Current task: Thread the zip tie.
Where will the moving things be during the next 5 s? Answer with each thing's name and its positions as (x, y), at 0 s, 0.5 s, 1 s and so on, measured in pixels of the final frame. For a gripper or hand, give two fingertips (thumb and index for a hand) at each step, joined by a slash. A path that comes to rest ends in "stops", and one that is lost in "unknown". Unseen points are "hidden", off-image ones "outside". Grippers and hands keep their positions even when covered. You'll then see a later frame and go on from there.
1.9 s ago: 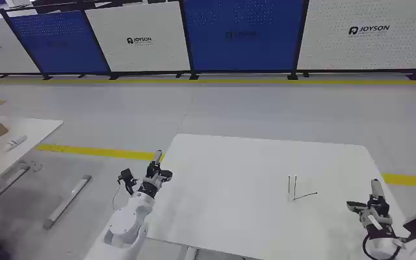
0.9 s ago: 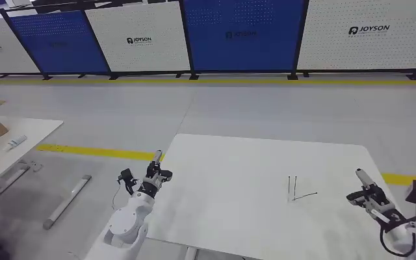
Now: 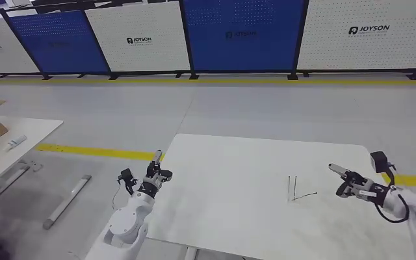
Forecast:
robot's right gripper: (329, 165)/(337, 189) (330, 177)/(340, 200) (319, 177)/(335, 199) (319, 178)/(332, 197) (317, 179)/(325, 195) (311, 178)/(323, 194) (308, 178)/(321, 195) (309, 181)/(321, 197) (309, 184)/(317, 196) (309, 187)/(315, 195) (309, 188)/(314, 194)

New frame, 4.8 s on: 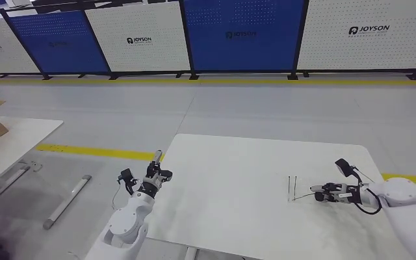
black zip tie: (305, 196) (305, 196) (307, 191) (309, 186) (307, 181) (294, 175) (281, 168) (279, 167) (275, 168) (266, 170) (258, 173)
robot's left gripper: (167, 171)/(159, 149) (167, 171)/(159, 149) (167, 171)/(159, 149) (167, 171)/(159, 149) (167, 171)/(159, 149) (167, 171)/(159, 149) (167, 171)/(159, 149) (201, 179)/(206, 158) (211, 189)/(218, 166) (239, 192)/(247, 178) (240, 189)/(249, 176)
robot's right gripper: (309, 188)/(314, 195) (311, 191)/(312, 192) (315, 188)/(315, 189) (327, 179)/(327, 179) (315, 178)/(315, 178) (297, 177)/(296, 178) (288, 165)/(288, 166) (288, 165)/(288, 166) (288, 165)/(288, 165) (271, 168)/(271, 169) (268, 170)/(268, 170)

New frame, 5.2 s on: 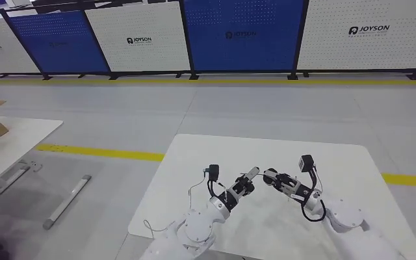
black zip tie: (255, 174) (255, 174) (255, 174) (255, 174) (255, 174) (254, 174) (255, 174) (254, 174) (250, 172) (247, 171) (244, 172)
robot's left gripper: (249, 181)/(258, 167) (250, 179)/(259, 164) (247, 175)/(254, 158) (249, 177)/(256, 163) (255, 174)/(258, 169) (257, 171)/(257, 171) (257, 171)/(257, 170) (254, 174)/(257, 166) (256, 170)/(256, 170) (249, 167)/(249, 167) (247, 168)/(247, 168)
robot's right gripper: (263, 172)/(263, 172) (263, 172)/(263, 172) (263, 172)/(263, 172) (263, 172)/(263, 172) (263, 172)/(263, 172) (263, 172)/(263, 172) (263, 172)/(263, 172) (263, 172)/(263, 172) (263, 172)/(262, 172) (283, 166)/(278, 182) (286, 166)/(279, 184)

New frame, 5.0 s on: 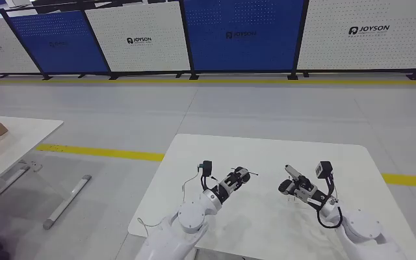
black zip tie: (244, 172) (235, 175) (235, 170) (231, 171) (231, 162) (229, 156) (235, 160) (239, 169) (240, 179) (233, 168) (229, 152)
robot's left gripper: (247, 168)/(247, 168) (238, 171)/(238, 171) (237, 166)/(237, 166) (234, 167)/(234, 166) (234, 158)/(234, 158) (230, 155)/(230, 155) (235, 151)/(234, 151) (244, 171)/(244, 171) (245, 178)/(246, 178) (238, 171)/(238, 171) (225, 142)/(225, 142)

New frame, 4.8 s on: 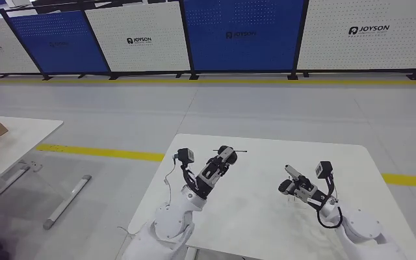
black zip tie: (230, 151) (228, 153) (226, 151) (225, 148) (232, 162) (234, 169) (235, 174) stops
robot's left gripper: (232, 146)/(232, 146) (230, 148)/(229, 148) (234, 149)/(234, 149) (226, 143)/(225, 143) (239, 160)/(239, 160) (235, 164)/(235, 164) (237, 170)/(237, 170) stops
robot's right gripper: (286, 166)/(279, 184) (286, 166)/(279, 184) (286, 166)/(279, 184) (286, 166)/(279, 184) (286, 166)/(279, 184) (286, 166)/(279, 184) (286, 166)/(279, 184) (284, 166)/(283, 179) (289, 163)/(306, 172) (289, 163)/(306, 172) (283, 167)/(314, 166)

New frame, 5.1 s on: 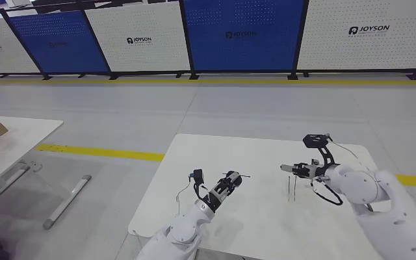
robot's right gripper: (280, 167)/(311, 167) (276, 169)/(306, 171) (278, 178)/(310, 178) (278, 185)/(308, 184) (278, 183)/(308, 184) (281, 182)/(313, 184) (283, 182)/(313, 185) (288, 187)/(310, 189) (291, 188)/(306, 190) (289, 188)/(303, 190) (288, 188)/(302, 190)

